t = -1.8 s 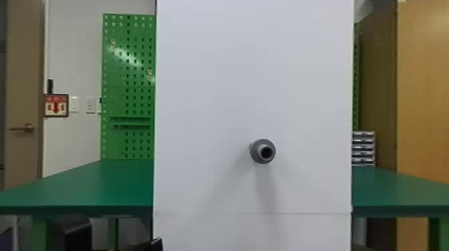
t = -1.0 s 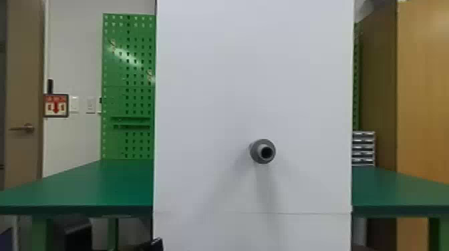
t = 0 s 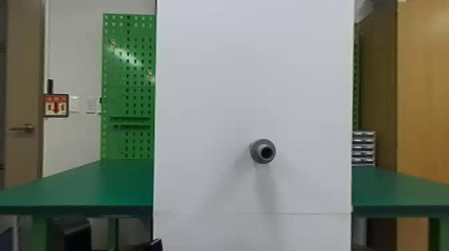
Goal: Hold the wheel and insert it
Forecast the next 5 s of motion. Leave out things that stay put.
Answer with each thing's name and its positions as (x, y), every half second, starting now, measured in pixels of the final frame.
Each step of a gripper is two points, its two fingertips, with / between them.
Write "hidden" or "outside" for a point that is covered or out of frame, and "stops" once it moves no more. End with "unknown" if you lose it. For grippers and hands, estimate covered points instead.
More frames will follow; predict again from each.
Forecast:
gray five-spoke wheel: hidden hidden (269, 250) (272, 237) (276, 206) (272, 182) (268, 166) (270, 157) (271, 153) (270, 151) (267, 153)
left gripper: (160, 241)/(155, 244) (160, 241)/(155, 244) (161, 241)/(156, 244) (163, 240)/(158, 243) (167, 240)/(162, 243) (170, 240)/(166, 243) (174, 241)/(169, 244) (176, 242)/(171, 245) stops
right gripper: outside outside outside (323, 235)/(335, 235) (317, 203)/(333, 203) (316, 176)/(329, 176) (312, 157)/(324, 157) (314, 147)/(326, 148) (314, 143)/(327, 145) (313, 142)/(326, 143) (310, 144)/(323, 144)

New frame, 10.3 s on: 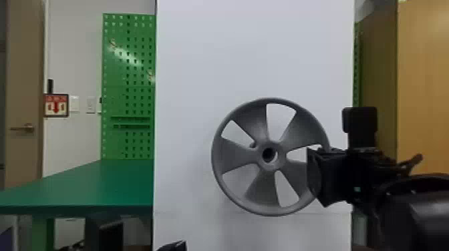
right gripper: (308, 151)/(320, 151) (306, 151)/(318, 151) (305, 150)/(317, 150) (305, 150)/(317, 150) (304, 150)/(316, 150) (302, 151)/(314, 151) (301, 153)/(313, 153) (299, 153)/(312, 153) (298, 152)/(311, 152) (299, 155)/(313, 155) (296, 157)/(319, 157)

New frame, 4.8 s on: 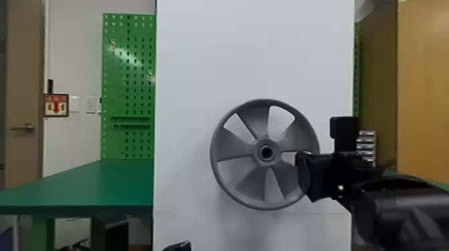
left gripper: (189, 243)/(184, 246) (189, 243)/(184, 246) (188, 244)/(184, 247) (188, 245)/(183, 247) (185, 245)/(180, 247) (181, 244)/(177, 246) (179, 243)/(174, 246) (176, 242)/(171, 245) stops
right gripper: (297, 156)/(317, 156) (295, 158)/(322, 158) (293, 157)/(323, 157) (295, 158)/(327, 158) (298, 169)/(331, 173) outside outside outside outside outside outside

